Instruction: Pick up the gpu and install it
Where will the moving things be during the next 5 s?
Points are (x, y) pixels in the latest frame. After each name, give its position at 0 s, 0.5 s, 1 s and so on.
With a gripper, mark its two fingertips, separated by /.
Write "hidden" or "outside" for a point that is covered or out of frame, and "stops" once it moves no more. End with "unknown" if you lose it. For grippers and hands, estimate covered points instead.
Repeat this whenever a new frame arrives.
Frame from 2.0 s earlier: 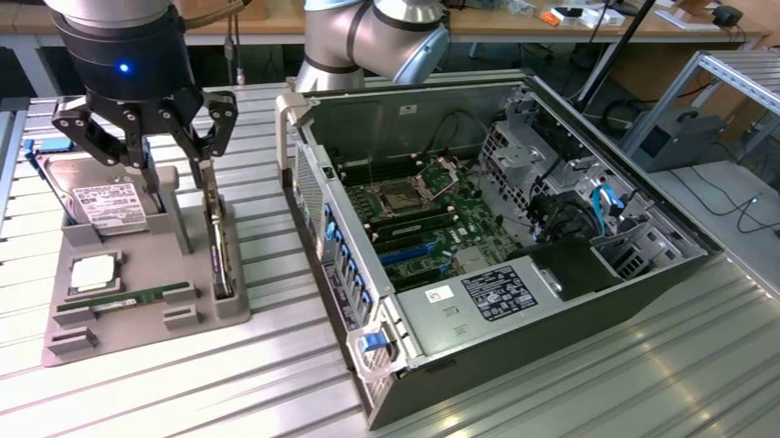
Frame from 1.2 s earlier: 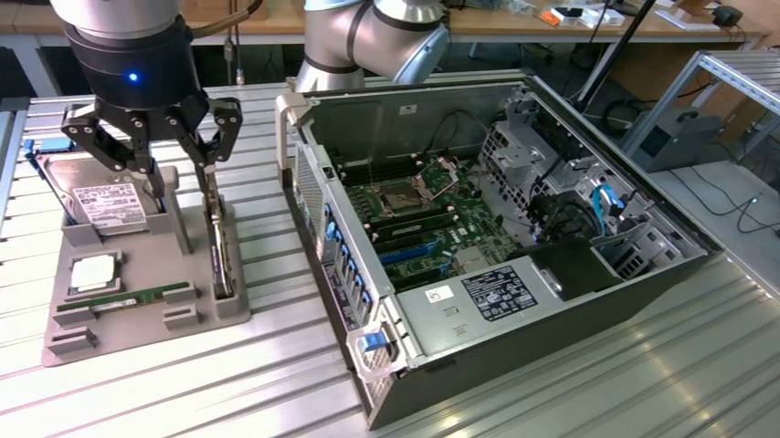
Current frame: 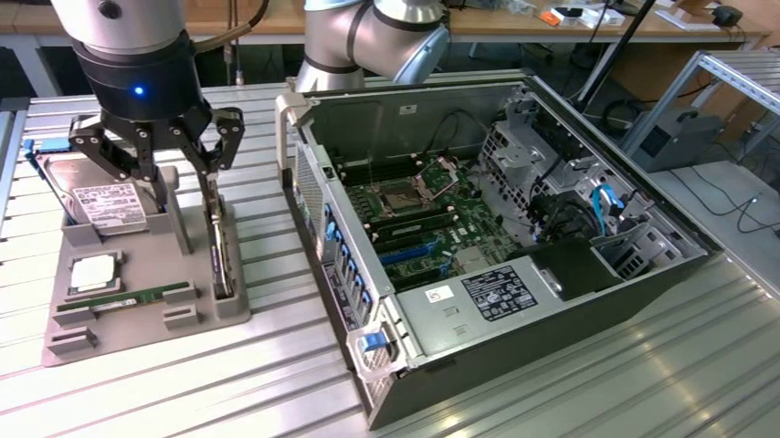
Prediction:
gripper: (296, 178)/(263, 180) (297, 180)/(263, 182) (297, 183)/(263, 185) (297, 185)/(264, 187) (297, 187)/(264, 189) (297, 189)/(264, 191) (297, 192)/(265, 194) (297, 194)/(265, 196) (298, 197)/(265, 199) stops

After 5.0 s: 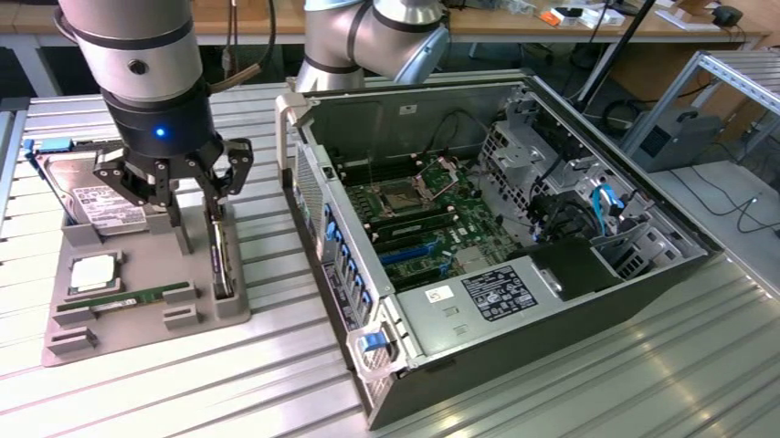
gripper: (302, 200)/(270, 202) (303, 202)/(271, 204) (305, 205)/(274, 208) (308, 209)/(277, 211) (311, 213)/(280, 215) (314, 220)/(284, 222) (315, 223)/(286, 226) (315, 225)/(286, 228) (314, 222)/(285, 225) (314, 224)/(286, 226) (307, 225)/(294, 226)

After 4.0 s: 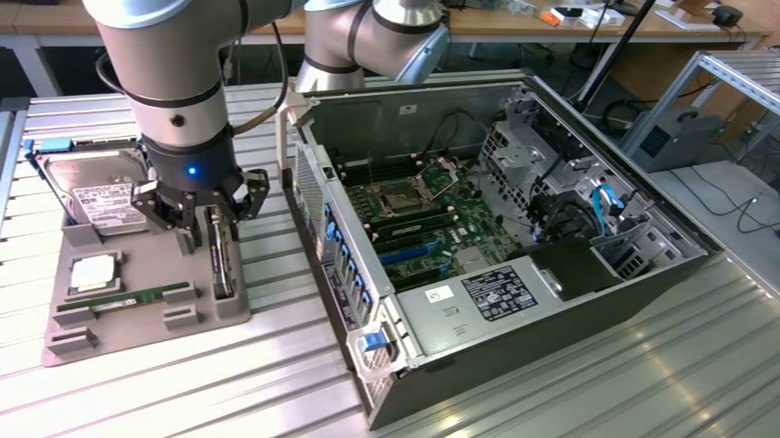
slim graphics card: (218, 240) (218, 240) (218, 240) (218, 240) (218, 240) (217, 238) (217, 237) (216, 235) (215, 232) (214, 228) (213, 224)
gripper: (314, 222)/(285, 225) (314, 224)/(286, 226) (307, 225)/(294, 226) (307, 225)/(294, 226) (306, 224)/(294, 225) (306, 220)/(293, 221) (306, 217)/(293, 218) (306, 216)/(293, 217) (306, 213)/(293, 214) (306, 209)/(292, 210) (306, 204)/(292, 205)

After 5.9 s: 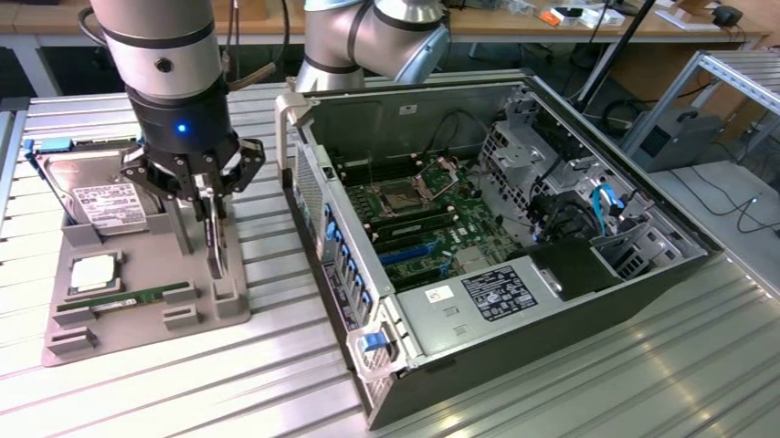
slim graphics card: (212, 219) (211, 215) (210, 211) (210, 208) (209, 205) (209, 203) (208, 200) (207, 197) (207, 195) stops
gripper: (305, 199)/(292, 200) (305, 196)/(291, 196) (305, 191)/(291, 192) (305, 188)/(291, 189) (305, 185)/(291, 186) (305, 183)/(290, 184) (304, 180)/(290, 181) (304, 178)/(290, 179) (304, 175)/(290, 176) stops

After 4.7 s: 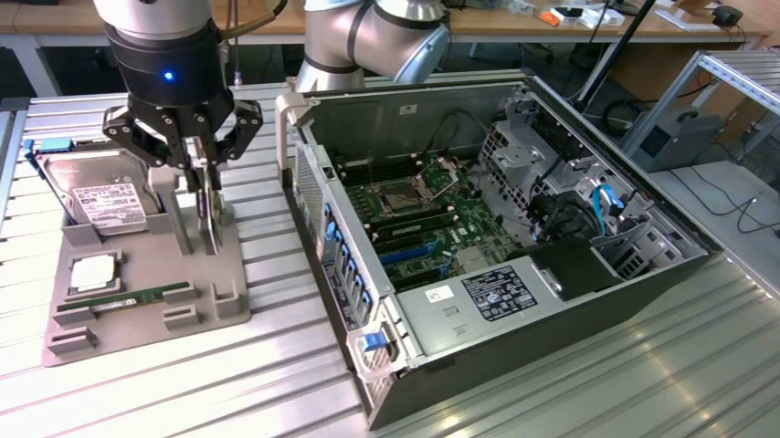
slim graphics card: (206, 191) (205, 188) (205, 184) (204, 180) (204, 176) (202, 171) (201, 167) (200, 163) (199, 160) stops
gripper: (304, 171)/(289, 172) (304, 168)/(289, 169) (304, 164)/(289, 165) (304, 162)/(289, 162) (303, 157)/(288, 158) (303, 153)/(288, 153) (303, 149)/(288, 149) (303, 145)/(287, 146) (303, 143)/(287, 143) (303, 139)/(287, 140) (302, 136)/(287, 137)

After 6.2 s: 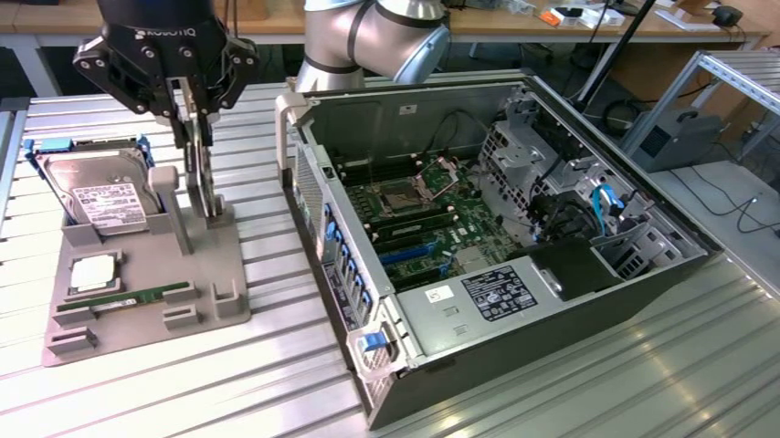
slim graphics card: (196, 147) (196, 143) (195, 139) (193, 135) (192, 131) (190, 125) (189, 120) (187, 114) (185, 109) (184, 101) (183, 96)
gripper: (302, 128)/(286, 129) (302, 126)/(286, 126) (302, 121)/(285, 122) (302, 118)/(285, 119) (301, 113)/(285, 114) (301, 107)/(284, 107) (301, 102)/(284, 102) (301, 95)/(284, 96) (300, 91)/(283, 92) (300, 84)/(283, 84) (300, 75)/(282, 75)

